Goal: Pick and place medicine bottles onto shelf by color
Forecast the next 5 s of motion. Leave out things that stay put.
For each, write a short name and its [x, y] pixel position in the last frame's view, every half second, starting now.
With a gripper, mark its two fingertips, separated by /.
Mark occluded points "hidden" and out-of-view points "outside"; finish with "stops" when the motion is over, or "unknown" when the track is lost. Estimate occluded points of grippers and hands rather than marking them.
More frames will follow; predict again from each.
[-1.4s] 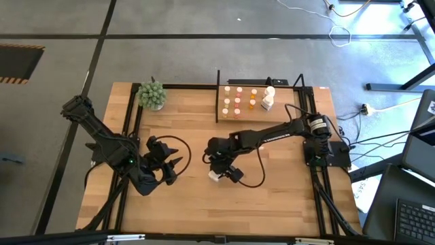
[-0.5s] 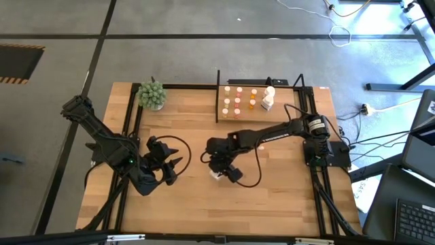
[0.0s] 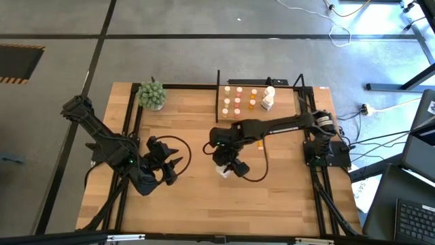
white medicine bottle: [224, 169] [238, 154] [252, 140] [266, 125] [266, 123] [265, 121] [265, 118] [265, 114] stops
robot's left gripper: [180, 152]/[184, 159] [181, 152]/[184, 159] [185, 147]/[189, 154] [197, 140]/[201, 147] [201, 131]/[205, 137] [205, 125]/[209, 130] [207, 120]/[211, 126] stops
robot's right gripper: [223, 173]/[218, 167] [242, 161]/[236, 154] [263, 145]/[258, 137] [266, 129]/[264, 121] [265, 122]/[264, 114] [265, 122]/[264, 114] [264, 123]/[261, 115] [264, 118]/[261, 111] stops

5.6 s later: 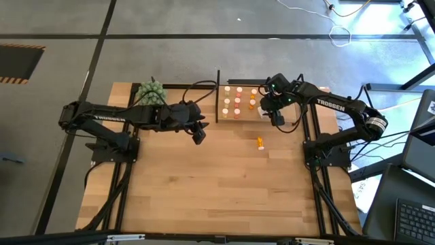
robot's right gripper: [263, 115]/[261, 107] [263, 115]/[262, 106] [264, 107]/[264, 97] [260, 122]/[258, 114] [255, 116]/[255, 107] [253, 94]/[256, 85] [254, 89]/[257, 86] [258, 91]/[258, 91] [259, 98]/[259, 98] [259, 103]/[259, 103] [262, 106]/[262, 106]

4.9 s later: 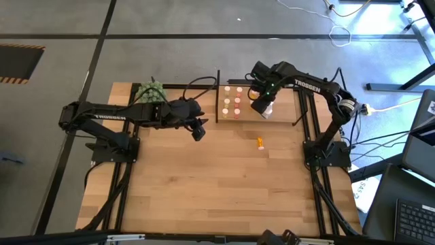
robot's left gripper: [205, 114]/[209, 119] [205, 114]/[209, 119] [205, 114]/[208, 120] [205, 114]/[208, 120] [205, 111]/[208, 117] [206, 114]/[208, 120] [205, 119]/[207, 125] [204, 120]/[206, 126] [205, 123]/[206, 130] stops
robot's right gripper: [262, 106]/[262, 106] [261, 107]/[261, 107] [257, 104]/[257, 104] [266, 113]/[266, 113] [273, 139]/[273, 138] [268, 143]/[271, 140] [264, 147]/[270, 142] [260, 149]/[266, 146] [258, 148]/[265, 145] [262, 151]/[268, 148] [254, 150]/[261, 147]

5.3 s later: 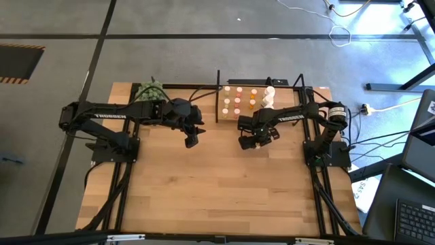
orange pill bottle with white cap: [258, 144] [258, 144] [260, 143] [263, 143] [264, 142] hidden hidden [247, 141] [245, 141] [243, 141] [242, 141]
robot's left gripper: [205, 124]/[206, 131] [205, 124]/[206, 131] [205, 124]/[206, 131] [205, 124]/[206, 131] [205, 124]/[206, 131] [218, 130]/[218, 137] [220, 134]/[219, 141] [233, 135]/[232, 142] [238, 137]/[237, 144] [236, 135]/[235, 142] [235, 135]/[234, 141]
robot's right gripper: [254, 148]/[261, 146] [254, 147]/[261, 145] [257, 148]/[261, 146] [260, 152]/[264, 149] [265, 146]/[268, 143] [258, 139]/[260, 135] [259, 147]/[260, 144] [255, 148]/[256, 144] [248, 148]/[249, 144] [248, 148]/[249, 144] [243, 148]/[244, 143]

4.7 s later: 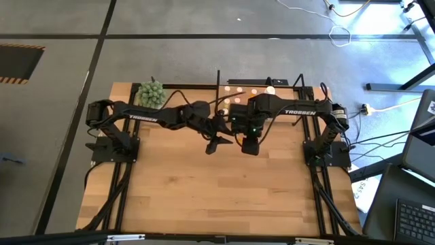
orange pill bottle with white cap: [243, 141] [241, 141] [239, 140] [235, 140] [233, 139] [233, 139] [233, 141] [222, 145] [215, 150] [215, 152] [213, 153]
robot's left gripper: [234, 136]/[233, 143] [235, 135]/[234, 142] [233, 134]/[231, 140] [232, 136]/[230, 142] [233, 136]/[232, 141] [233, 137]/[232, 140] [232, 138]/[231, 141] [222, 143]/[222, 145] [215, 147]/[215, 149] [215, 150]/[215, 152] [211, 151]/[211, 153]
robot's right gripper: [248, 148]/[248, 144] [243, 148]/[243, 143] [242, 146]/[242, 142] [240, 146]/[240, 141] [238, 145]/[238, 141] [238, 145]/[238, 141] [239, 147]/[239, 140] [248, 139]/[248, 132] [249, 137]/[250, 130] [248, 137]/[248, 130] [246, 136]/[245, 128]

